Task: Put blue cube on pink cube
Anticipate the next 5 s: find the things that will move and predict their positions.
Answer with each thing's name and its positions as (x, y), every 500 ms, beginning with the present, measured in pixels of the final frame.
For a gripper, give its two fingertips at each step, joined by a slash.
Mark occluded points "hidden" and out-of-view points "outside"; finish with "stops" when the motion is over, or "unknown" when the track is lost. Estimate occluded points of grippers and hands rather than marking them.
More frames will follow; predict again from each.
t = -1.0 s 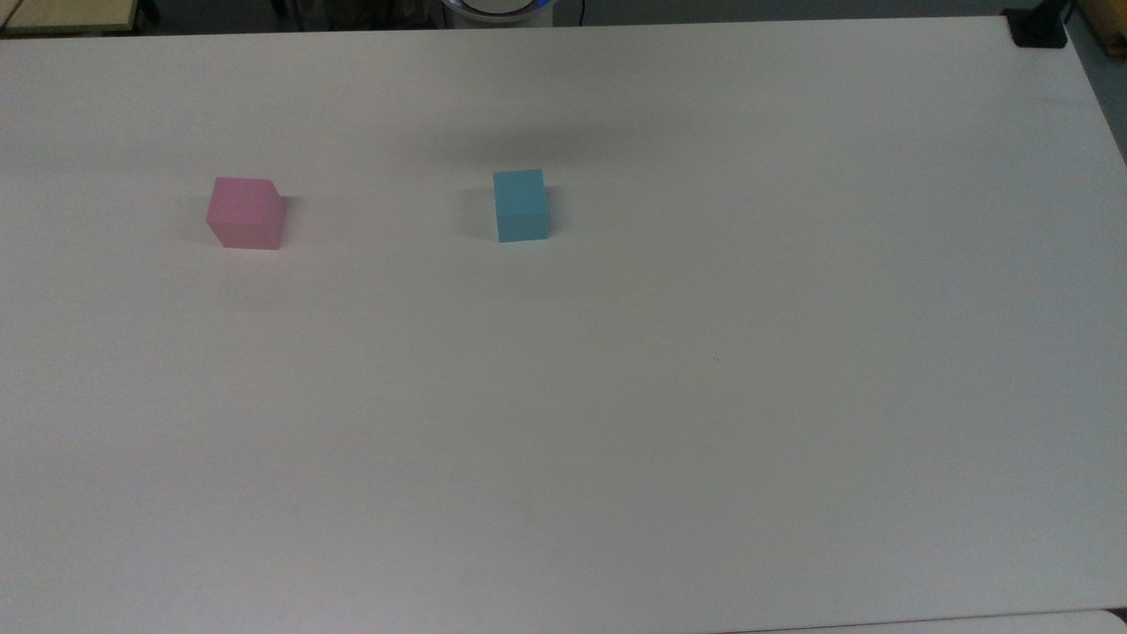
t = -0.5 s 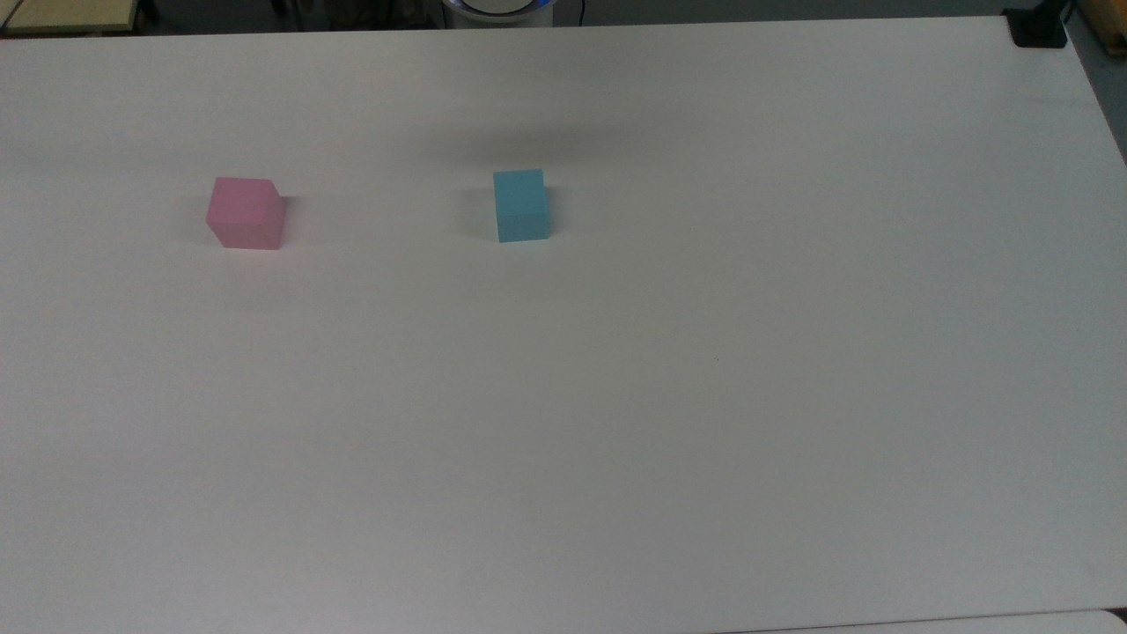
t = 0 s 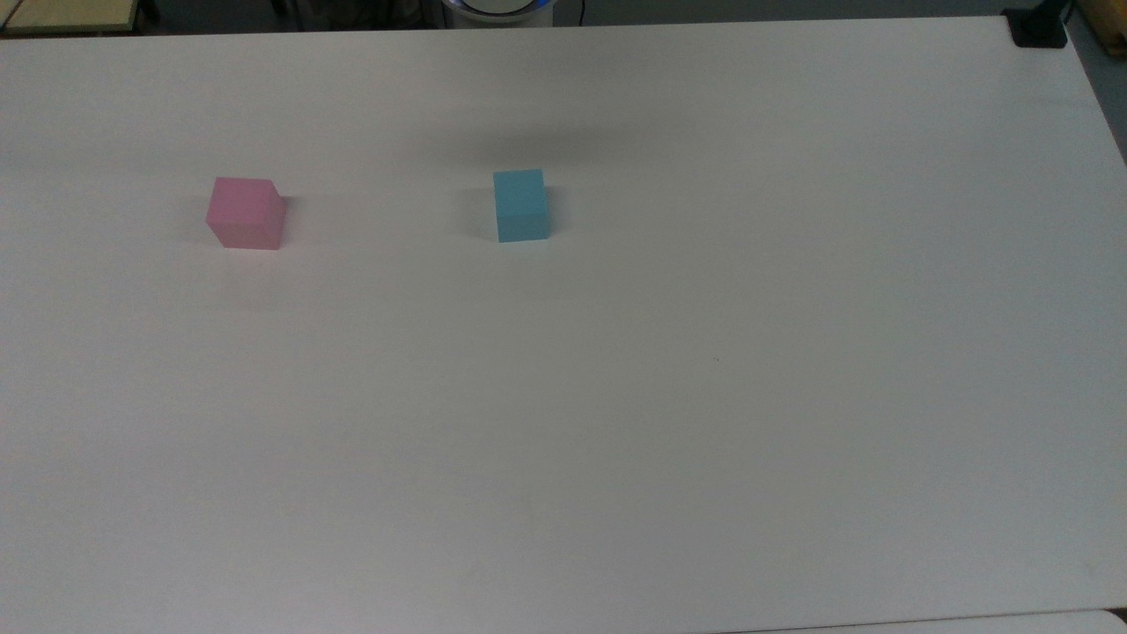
blue cube: (521, 204) (521, 204) (521, 204) (521, 204) (521, 204) (521, 204) (520, 206) (517, 160) (489, 87) (378, 88) (227, 63)
gripper: (324, 14)/(426, 20) (399, 28)/(499, 26) (487, 40)/(580, 33) (498, 148)/(578, 142) (485, 185)/(559, 185) (480, 203)/(552, 204) (496, 216)/(541, 216) (490, 177)/(540, 176) (466, 94)/(525, 95) (345, 94)/(404, 97) (205, 69)/(263, 75)

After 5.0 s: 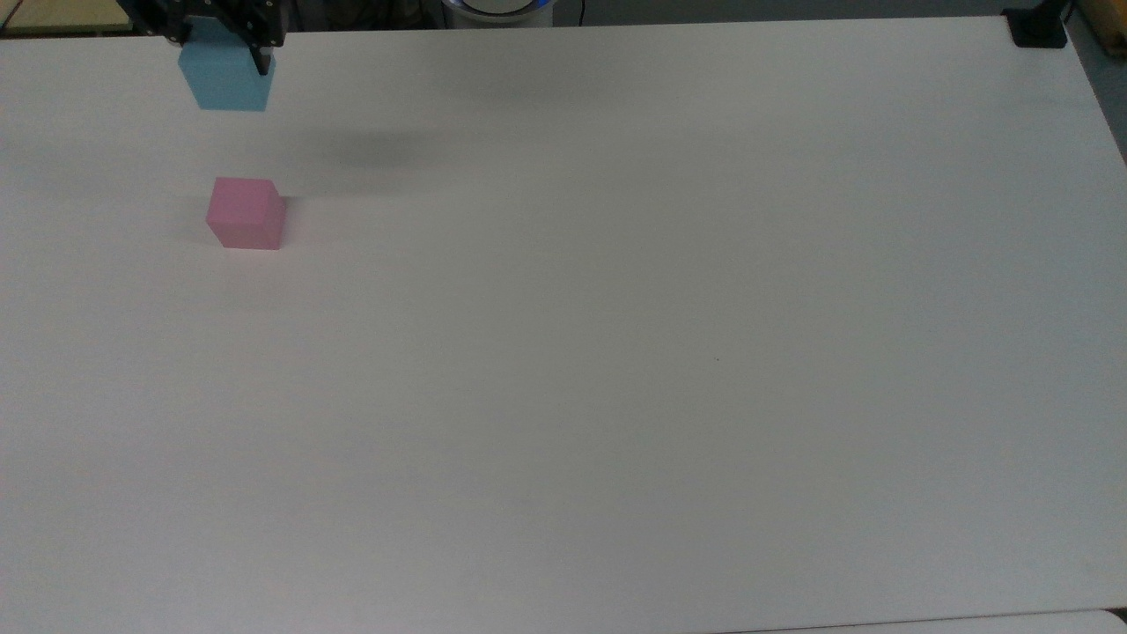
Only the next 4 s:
blue cube: (227, 62) (210, 91) (206, 148) (226, 180) (227, 183) stops
gripper: (208, 69)/(266, 75) (189, 94)/(245, 102) (186, 149)/(238, 157) (208, 183)/(257, 191) (208, 185)/(256, 193) (208, 187)/(256, 194) (198, 184)/(267, 195) (181, 149)/(262, 159) (223, 83)/(319, 95)

